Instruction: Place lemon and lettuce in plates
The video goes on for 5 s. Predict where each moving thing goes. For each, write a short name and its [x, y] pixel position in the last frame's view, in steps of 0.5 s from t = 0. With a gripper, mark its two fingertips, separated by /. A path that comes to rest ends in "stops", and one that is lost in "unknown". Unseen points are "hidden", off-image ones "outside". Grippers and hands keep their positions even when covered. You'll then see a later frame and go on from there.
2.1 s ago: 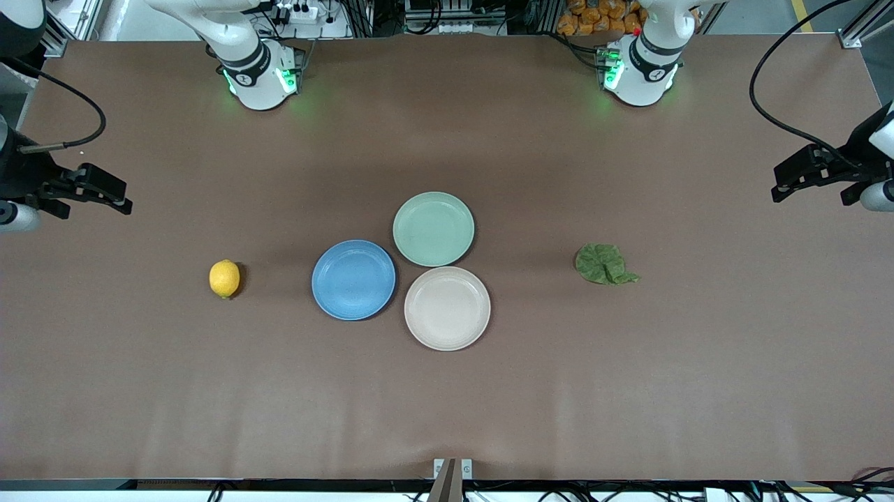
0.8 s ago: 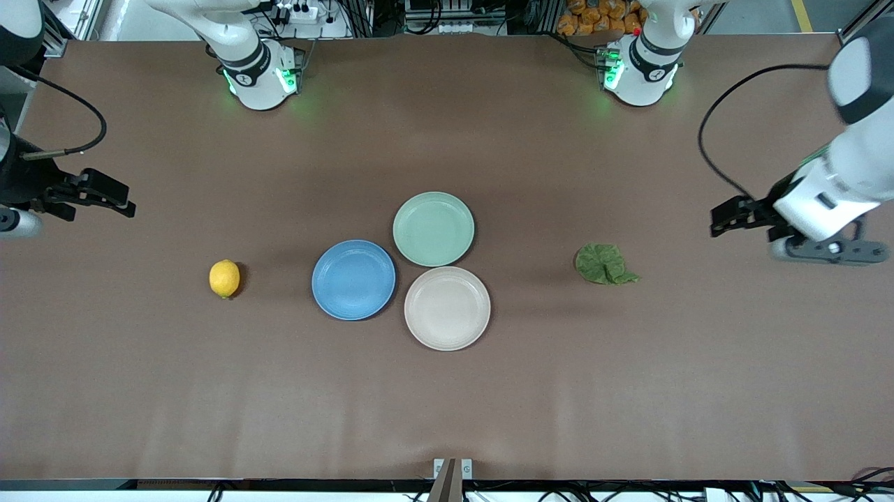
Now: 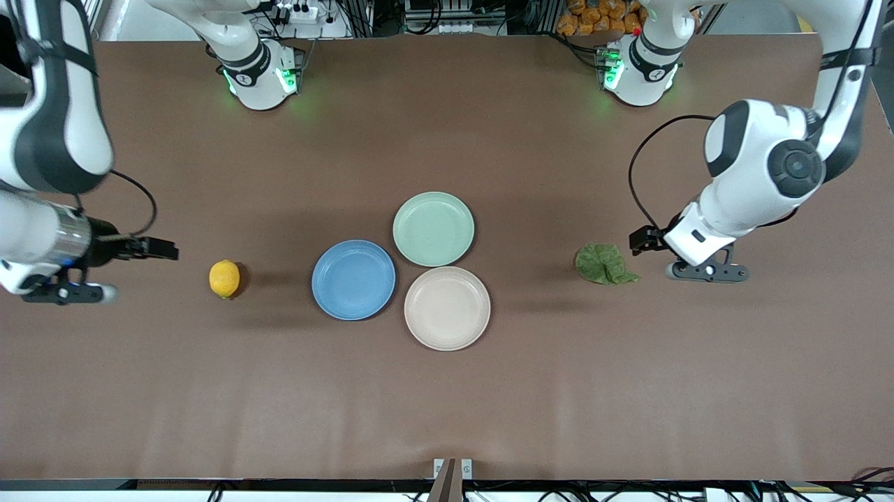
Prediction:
yellow lemon: [225, 279] [225, 279] [225, 279] [225, 279] [225, 279] [225, 277] [225, 276] [214, 277] [242, 278] [276, 278] [319, 278]
robot's left gripper: [636, 252]/[679, 254] [612, 262]/[649, 264] [595, 271]/[630, 274] [596, 275]/[617, 276] [607, 277]/[608, 277] [599, 278]/[600, 278] [605, 282]/[606, 282] [618, 287]/[619, 287] stops
robot's right gripper: [132, 256]/[177, 255] [183, 276]/[221, 276] [200, 279]/[237, 279] [207, 279]/[242, 278] [204, 278]/[237, 275] [214, 278]/[241, 276] [217, 275]/[239, 273] [203, 275]/[226, 272] [226, 279]/[252, 274] [264, 276]/[291, 273] [310, 274]/[337, 273]

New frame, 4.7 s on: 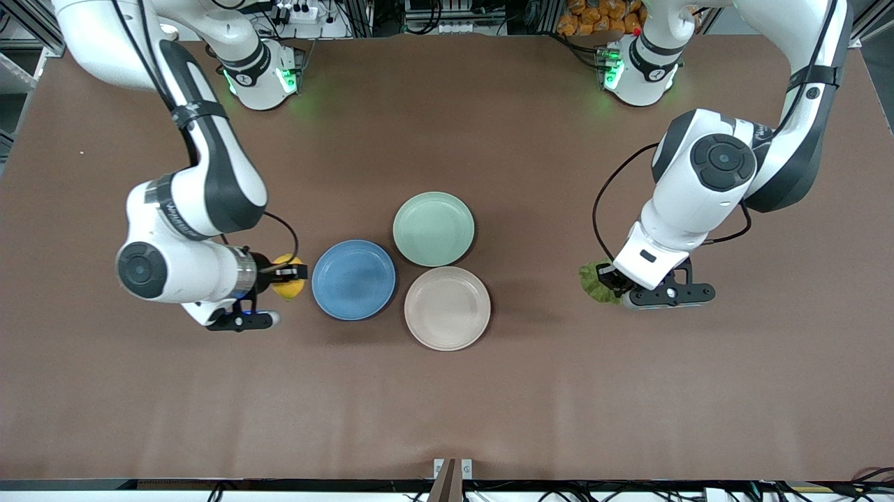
yellow lemon: [288, 278] [338, 278] [351, 286] stops
green lettuce leaf: [605, 283] [599, 280] [572, 272] [545, 273] [515, 278] [472, 287] [448, 294] stops
robot's left gripper: [618, 293]/[619, 293] [613, 291]/[614, 291] [580, 281]/[582, 281] [553, 280]/[555, 280] [526, 287]/[527, 287] [475, 299]/[476, 299] [454, 299]/[461, 296] [456, 307]/[492, 297] [533, 282]/[582, 270] [619, 247]/[673, 234] [718, 201]/[778, 187]
robot's right gripper: [279, 276]/[306, 274] [330, 275]/[356, 274] [340, 285]/[365, 286] [341, 285]/[365, 286] [335, 284]/[368, 286] [297, 284]/[335, 285] [178, 270]/[222, 271] [125, 235]/[174, 237] [123, 235]/[172, 237] [119, 228]/[169, 230] [119, 221]/[169, 223]

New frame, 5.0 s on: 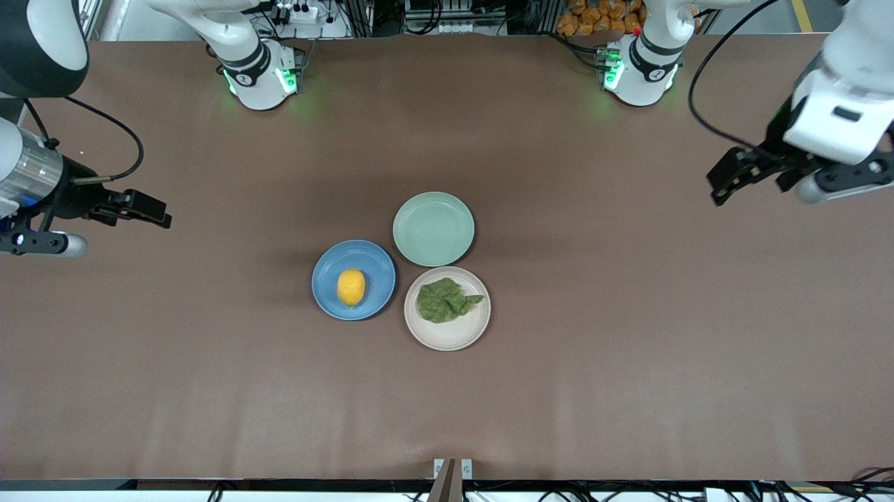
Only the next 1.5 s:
robot's left gripper: [716, 203]/[775, 189] [759, 178]/[819, 163] [754, 177]/[815, 165] [755, 171]/[820, 167]

